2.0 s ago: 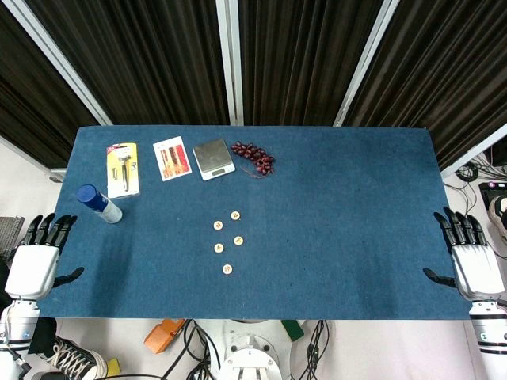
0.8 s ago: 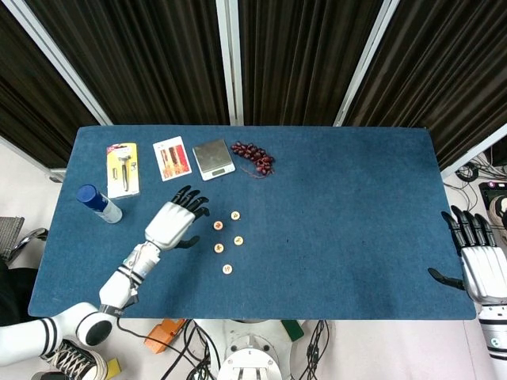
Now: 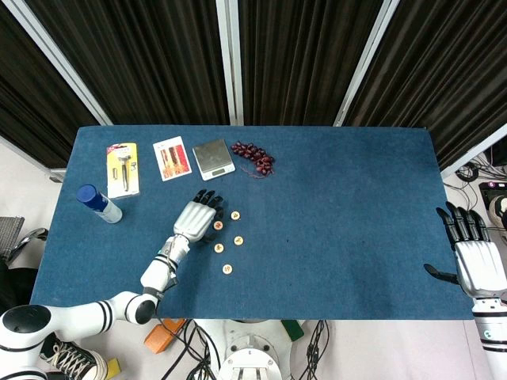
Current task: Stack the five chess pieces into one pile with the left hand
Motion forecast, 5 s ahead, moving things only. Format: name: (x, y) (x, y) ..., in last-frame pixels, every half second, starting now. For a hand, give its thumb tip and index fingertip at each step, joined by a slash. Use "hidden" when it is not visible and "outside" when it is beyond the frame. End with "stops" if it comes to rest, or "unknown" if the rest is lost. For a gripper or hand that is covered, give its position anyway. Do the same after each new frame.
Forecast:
round wooden chess piece: (218, 225) (218, 225) (220, 221) (233, 214) stops
left robot hand: (215, 235)/(221, 218) (215, 231)/(221, 219) (218, 227)/(223, 215) (232, 221)/(236, 209) (234, 220)/(238, 208) (234, 221)/(238, 208) (234, 221)/(238, 208) (236, 222)/(242, 206) (223, 247)/(231, 226) (219, 256)/(226, 239) (216, 254)/(222, 241)
right robot hand: (424, 265)/(436, 208) (426, 267)/(440, 210) (427, 267)/(441, 210) (431, 268)/(446, 212) (433, 269)/(448, 212) (433, 269)/(449, 213) (433, 269)/(449, 212) (434, 268)/(450, 212) (430, 266)/(445, 209) stops

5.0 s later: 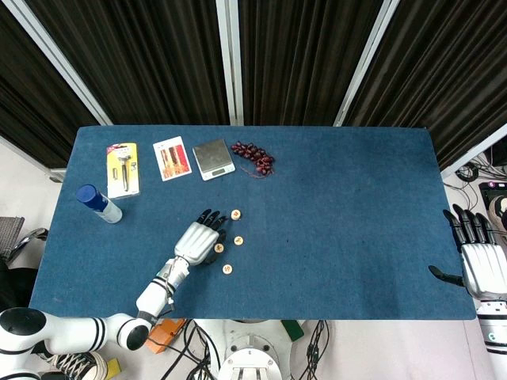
round wooden chess piece: (219, 248) (221, 243) (233, 213) (235, 212) (236, 212) (236, 213) (236, 213) hidden hidden hidden (236, 213)
left robot hand: (216, 254)/(222, 241) (219, 249)/(223, 237) (231, 220)/(234, 207) (234, 220)/(237, 206) (234, 219)/(238, 206) (235, 220)/(239, 205) (237, 226)/(245, 205) (241, 246)/(252, 227) (238, 247)/(246, 231) (234, 246)/(242, 234) (237, 246)/(242, 234)

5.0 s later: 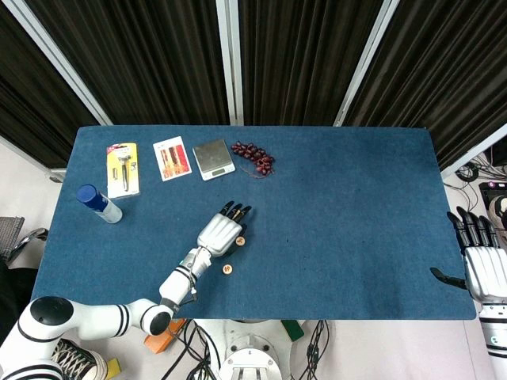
round wooden chess piece: (240, 241) (239, 219) (237, 211) stops
left robot hand: (237, 246)/(242, 234) (237, 226)/(241, 213) (235, 218)/(239, 205) (234, 218)/(238, 205) (234, 219)/(237, 206) (234, 219)/(237, 205) (225, 237)/(229, 221) (217, 267)/(223, 250) (222, 277)/(229, 262) (224, 275)/(230, 262) (226, 268)/(231, 255)

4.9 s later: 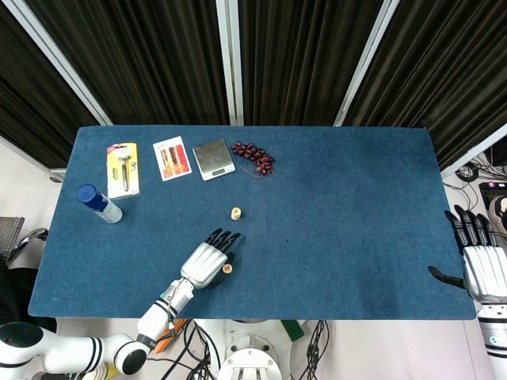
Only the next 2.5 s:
round wooden chess piece: (227, 268) (233, 234) (239, 214) (239, 210) stops
left robot hand: (225, 275)/(230, 262) (231, 240)/(235, 228) (237, 221)/(241, 208) (238, 217)/(240, 203) (236, 217)/(238, 203) (228, 216)/(233, 193)

